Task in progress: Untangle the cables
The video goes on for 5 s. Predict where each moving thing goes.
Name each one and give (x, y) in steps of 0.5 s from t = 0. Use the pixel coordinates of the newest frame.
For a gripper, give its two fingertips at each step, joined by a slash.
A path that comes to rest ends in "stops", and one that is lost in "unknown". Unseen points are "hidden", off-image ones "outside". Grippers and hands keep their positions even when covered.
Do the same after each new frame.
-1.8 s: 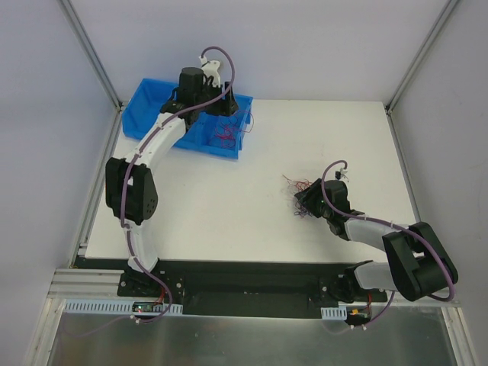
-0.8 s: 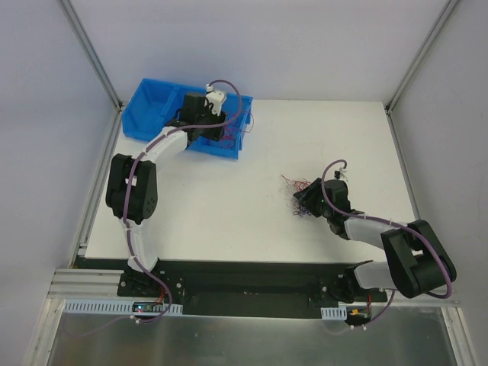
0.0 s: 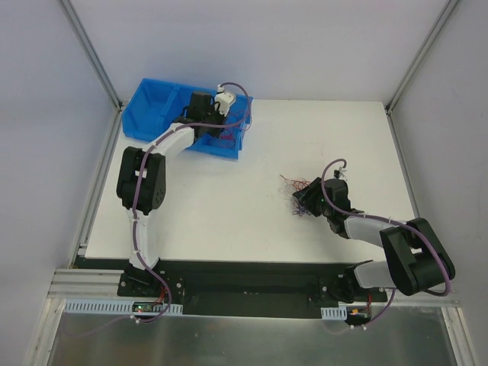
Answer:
red cable: (298, 189) (298, 189) (295, 189) (259, 197) (258, 202) (258, 202) (259, 200) (267, 195) (264, 189) (273, 200) (279, 197)
purple cable: (303, 207) (303, 207) (300, 207) (267, 219) (262, 221) (263, 220) (266, 217) (272, 210) (293, 205) (301, 209) (298, 210)
white cable: (294, 196) (294, 196) (292, 196) (255, 203) (254, 207) (254, 206) (255, 203) (231, 168) (184, 148) (217, 180) (221, 187)
white cable: (294, 197) (294, 197) (292, 197) (254, 203) (254, 208) (254, 208) (255, 206) (249, 189) (212, 177) (228, 204) (230, 208)
robot's left gripper: (223, 128)/(223, 128) (205, 122)/(206, 122) (211, 121)/(224, 125) (212, 137)/(227, 138) (231, 193)/(244, 196) (240, 195)/(247, 196) (245, 188)/(246, 188) (195, 127)/(196, 127) (110, 77)/(111, 77) (191, 130)/(192, 130) (196, 140)/(197, 141)
robot's right gripper: (294, 194)/(302, 201) (294, 194)/(302, 201) (293, 194)/(301, 201) (254, 211)/(264, 212) (259, 212)/(272, 209) (258, 209)/(271, 208) (262, 205)/(275, 206) (274, 199)/(286, 202) (297, 192)/(307, 198) (309, 191)/(320, 198) (262, 185)/(274, 188)

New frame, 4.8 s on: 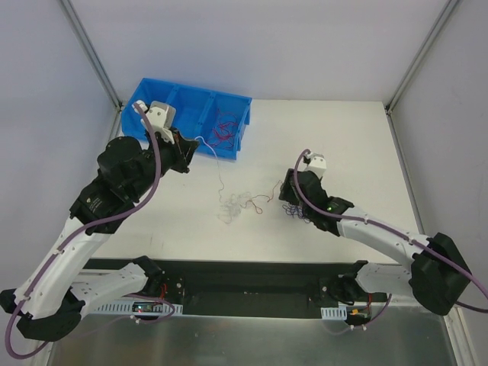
red cable: (273, 198) (291, 193) (299, 191) (304, 202) (304, 210) (319, 208) (334, 205) (336, 205) (332, 205) (326, 205) (328, 202)
purple cable: (298, 210) hidden hidden hidden hidden hidden (336, 215) (337, 213) (335, 216) hidden hidden
white cable: (223, 187) (217, 187) (214, 186) (189, 187) (187, 184) (202, 184) (208, 188) (204, 188) (202, 178) (206, 181) (206, 183)
white cable: (233, 207) (226, 210) (224, 213) (223, 221) (223, 220) (226, 219) (228, 220) (232, 219) (246, 212) (248, 209) (240, 210)
robot's left gripper: (198, 140)/(199, 140) (196, 142)/(196, 142) (188, 140)/(188, 141) (98, 113)/(99, 113) (116, 117)/(117, 117) (153, 126)/(154, 126) (158, 134)/(159, 134) (153, 135)/(154, 135) (50, 116)/(51, 116) (171, 139)/(172, 139) (157, 141)/(158, 141)
robot's right gripper: (282, 187)/(297, 189) (229, 195)/(236, 197) (229, 205)/(230, 205) (249, 202)/(249, 202) (287, 191)/(292, 192) (246, 199)/(257, 205) (248, 207)/(260, 220) (251, 210)/(261, 220) (299, 198)/(308, 210) (286, 196)/(304, 195) (242, 215)/(258, 205)

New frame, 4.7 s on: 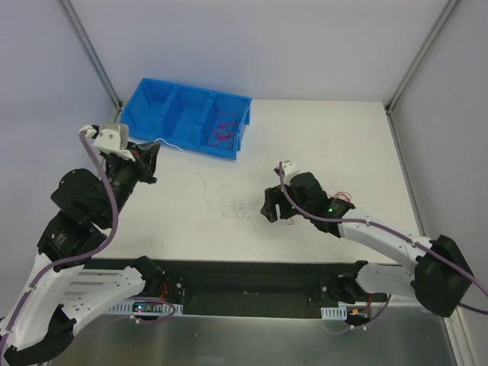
red cable: (326, 204) (329, 199) (315, 202) (303, 210) (305, 210) (307, 210) (321, 206) (326, 206) stops
white cable: (208, 187) (204, 180) (177, 172) (151, 172) (164, 176) (167, 169) (181, 153) (179, 157) (200, 167) (214, 186) (214, 198)
white cable: (242, 211) (238, 209) (223, 206) (205, 213) (202, 222) (227, 206) (298, 172) (318, 164) stops
robot's left gripper: (159, 141)/(160, 141) (156, 139)/(156, 139) (127, 120)/(128, 120) (60, 114)/(61, 114) (108, 112)/(109, 112) (108, 114)/(109, 114) (78, 122)/(79, 122) (125, 139)/(126, 139) (171, 138)/(172, 138) (213, 166)/(214, 166) (218, 180)/(219, 180)
robot's right gripper: (262, 211)/(278, 203) (239, 215)/(254, 206) (251, 206)/(251, 206) (300, 191)/(300, 191) (213, 222)/(227, 208) (211, 227)/(219, 219) (296, 181)/(296, 181) (329, 180)/(329, 180) (319, 177)/(319, 177) (316, 174)/(316, 174) (315, 174)/(315, 174)

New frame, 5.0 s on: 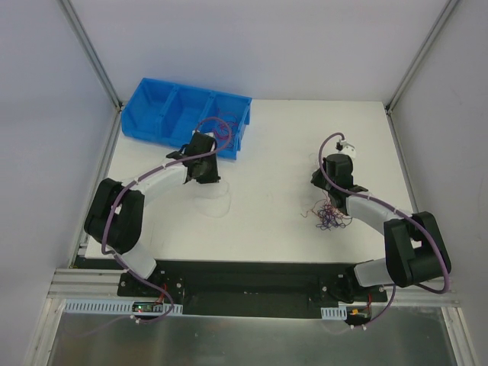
white cable: (214, 199) (214, 210) (215, 210) (216, 210) (216, 212) (217, 213) (217, 213) (214, 197) (180, 125) (179, 104) (203, 102)
robot's left gripper: (217, 180)/(219, 180) (207, 189)/(229, 186) (220, 191)/(231, 193) (225, 194)/(228, 195) (217, 180)/(217, 180) (195, 142)/(219, 145) (194, 181)/(213, 182) (199, 174)/(199, 174) (154, 81)/(155, 81) (153, 32)/(154, 32) (159, 64)/(159, 64)

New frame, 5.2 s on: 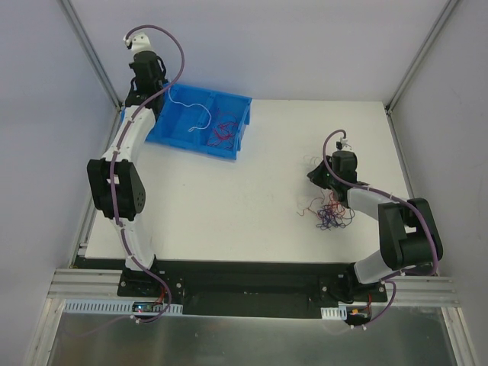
white cable: (194, 113) (192, 117) (189, 120) (188, 123) hidden hidden hidden (188, 124) stops
white cable: (310, 174) (310, 174) (310, 174) (309, 176) (305, 181) (298, 193) (300, 191) (284, 187) (283, 189) stops
robot's left gripper: (151, 71)/(152, 71) (150, 62)/(150, 62) (179, 95)/(179, 94) (179, 110)/(195, 105) (214, 136)/(232, 133) (228, 151)/(244, 154) (236, 157)/(250, 160) (246, 169)/(258, 172) (257, 187)/(266, 193) (247, 179)/(258, 192) (257, 188)/(257, 188)
robot's right gripper: (309, 174)/(309, 174) (309, 175)/(309, 175) (309, 175)/(309, 175) (309, 175)/(309, 175) (306, 180)/(309, 181) (296, 184)/(306, 188) (302, 169)/(310, 173) (275, 174)/(275, 174) (266, 173)/(266, 173) (263, 174)/(263, 174) (261, 178)/(262, 179)

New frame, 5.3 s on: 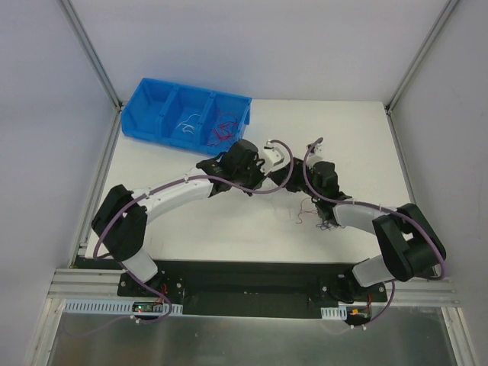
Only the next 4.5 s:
red cable: (320, 208) (321, 208) (320, 207) (318, 207) (307, 206) (306, 204) (313, 201) (322, 204) stops
white cable: (280, 192) (271, 187) (262, 185) (254, 175) (231, 157) (217, 146) (212, 142) (124, 112) (172, 111) (176, 115)
robot's left gripper: (261, 185)/(261, 186) (260, 179)/(260, 180) (257, 175)/(257, 176) (226, 140)/(226, 141) (200, 116)/(200, 117) (202, 121)/(203, 121) (193, 122)/(194, 122) (109, 117)/(110, 117) (158, 116)/(159, 117) (159, 99)/(160, 99)
robot's right gripper: (269, 175)/(275, 176) (267, 180)/(277, 180) (253, 184)/(260, 183) (262, 187)/(263, 187) (262, 187)/(273, 187) (249, 186)/(261, 177) (247, 176)/(247, 176) (315, 179)/(315, 179) (312, 181)/(312, 181) (306, 183)/(306, 183)

